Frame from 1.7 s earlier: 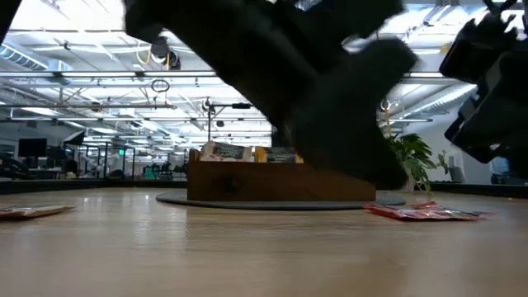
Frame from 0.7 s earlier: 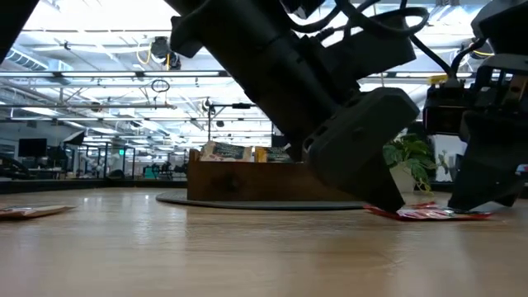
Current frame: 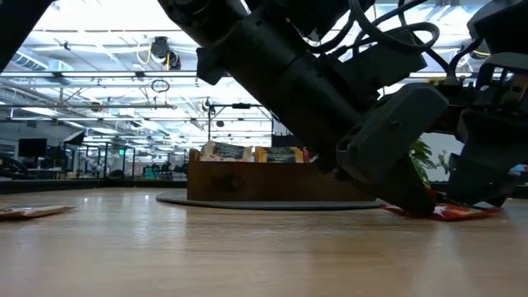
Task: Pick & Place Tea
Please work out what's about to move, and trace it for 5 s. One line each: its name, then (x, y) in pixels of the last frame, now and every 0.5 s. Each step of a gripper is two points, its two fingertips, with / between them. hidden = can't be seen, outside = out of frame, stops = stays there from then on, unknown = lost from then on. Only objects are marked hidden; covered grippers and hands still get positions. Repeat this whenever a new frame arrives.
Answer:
red strawberry tea packet: (441, 210) (443, 210) (444, 209) (446, 207) (450, 200) (455, 192) (393, 122) (351, 109) (333, 144) (330, 153) (332, 155)
left gripper: (423, 214)/(431, 209) (422, 215)/(431, 209) (421, 215)/(430, 210) (413, 212)/(422, 207) (377, 197)/(385, 192) (340, 181)/(348, 177) (248, 205)/(257, 201) (193, 220)/(203, 215) (171, 223)/(182, 217) (176, 221)/(187, 214) (179, 216)/(190, 210)
right gripper: (454, 203)/(493, 205) (457, 203)/(482, 203) (461, 203)/(470, 200) (464, 201)/(460, 196) (464, 194)/(460, 189) (465, 186)/(460, 181) (401, 112)/(397, 108) (358, 96)/(355, 93) (340, 130)/(337, 127) (332, 147)/(330, 144) (329, 142)/(323, 141)

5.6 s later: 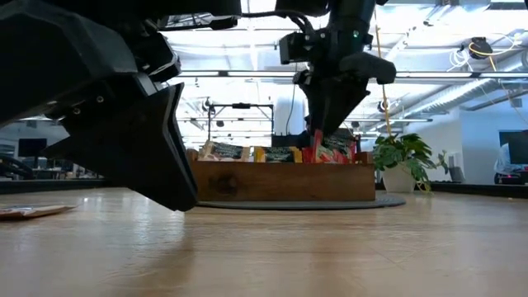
red strawberry tea packet: (334, 157) (334, 155) (334, 154) (330, 155) (327, 160) (325, 155) (328, 152) (329, 153) (329, 153) (327, 151) (335, 145)
left gripper: (183, 210)/(194, 205) (179, 211)/(190, 205) (178, 208)/(189, 203) (181, 206)/(192, 202) (182, 207)/(193, 202) (179, 208)/(190, 203) (151, 167)/(161, 162) (110, 117)/(121, 110) (98, 102)/(109, 95) (106, 104)/(115, 97) (105, 104)/(115, 97)
right gripper: (325, 136)/(314, 137) (316, 99)/(310, 97) (317, 116)/(311, 113) (319, 134)/(314, 131) (317, 147)/(313, 144) (307, 136)/(303, 133) (315, 108)/(310, 104) (332, 108)/(322, 106) (341, 134)/(331, 131) (337, 144)/(330, 141) (340, 138)/(334, 135)

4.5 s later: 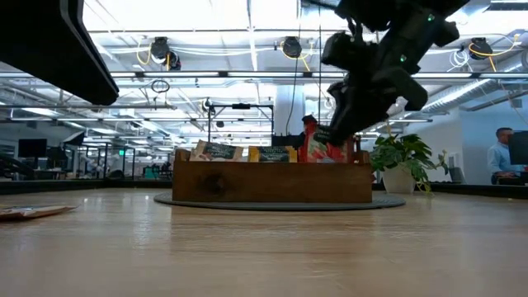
red strawberry tea packet: (327, 152) (335, 144) (333, 160) stops
beige vanilla cinnamon tea packet: (26, 212) (26, 212) (26, 212) (26, 212) (26, 212) (26, 212) (26, 212) (39, 210) (35, 212) (18, 221) (5, 232)
left gripper: (106, 104)/(116, 97) (105, 104)/(115, 97) (105, 104)/(115, 97) outside outside outside (0, 202)/(2, 198) (13, 213)/(22, 209) outside outside outside
right gripper: (337, 144)/(330, 141) (340, 137)/(334, 134) (337, 152)/(330, 149) (335, 125)/(329, 120) (333, 98)/(329, 91) (332, 71)/(328, 62) (329, 71)/(326, 62) (330, 73)/(327, 64) (330, 75)/(327, 66) stops

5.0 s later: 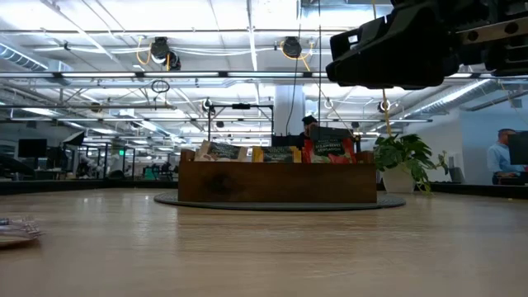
beige vanilla cinnamon tea packet: (5, 232) (5, 232) (5, 232) (14, 235) (24, 237) (26, 236) (26, 236) (30, 237) (33, 237) (37, 237) (40, 237)
left gripper: outside outside outside (3, 224)/(15, 219) (78, 222)/(89, 216) (0, 186)/(5, 180) outside outside outside outside outside
right gripper: (332, 78)/(328, 69) (329, 80)/(325, 71) (328, 81)/(324, 73) (329, 87)/(325, 78) (329, 88)/(325, 79) (329, 88)/(325, 79) (330, 90)/(326, 81) (333, 97)/(329, 88) (284, 114)/(279, 104) (235, 131)/(228, 121) (183, 161)/(175, 150)

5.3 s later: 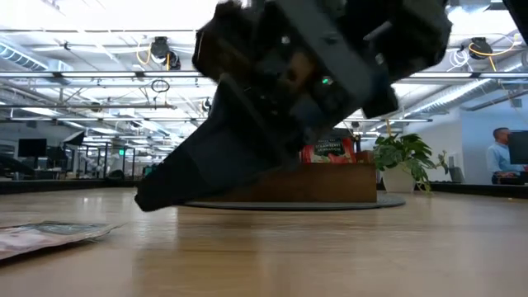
beige vanilla cinnamon tea packet: (40, 237) (46, 230) (86, 233) (99, 232) (113, 231) (148, 184) (188, 126) (222, 91) (229, 141) (222, 155) (217, 157)
left gripper: outside outside (3, 235)/(21, 226) (18, 239)/(43, 226) (32, 243)/(65, 226) outside outside outside outside outside outside
right gripper: (144, 210)/(137, 198) (163, 224)/(153, 196) (165, 221)/(161, 187) (167, 224)/(160, 203) (169, 228)/(160, 218) (193, 180)/(186, 173) (223, 119)/(218, 114) (248, 81)/(244, 77) (249, 128)/(245, 125) (242, 150)/(238, 147) (235, 151)/(230, 148)

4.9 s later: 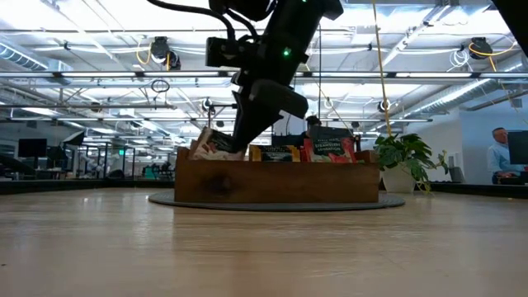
left gripper: outside outside outside outside outside outside outside outside outside (201, 111)/(208, 110) (194, 144)/(199, 142)
right gripper: (235, 152)/(231, 148) (234, 150)/(225, 146) (233, 148)/(219, 143) (229, 143)/(213, 137) (212, 139)/(206, 135) (203, 139)/(196, 134) (235, 29)/(230, 26) outside outside (426, 95)/(418, 74) (424, 87)/(417, 62)

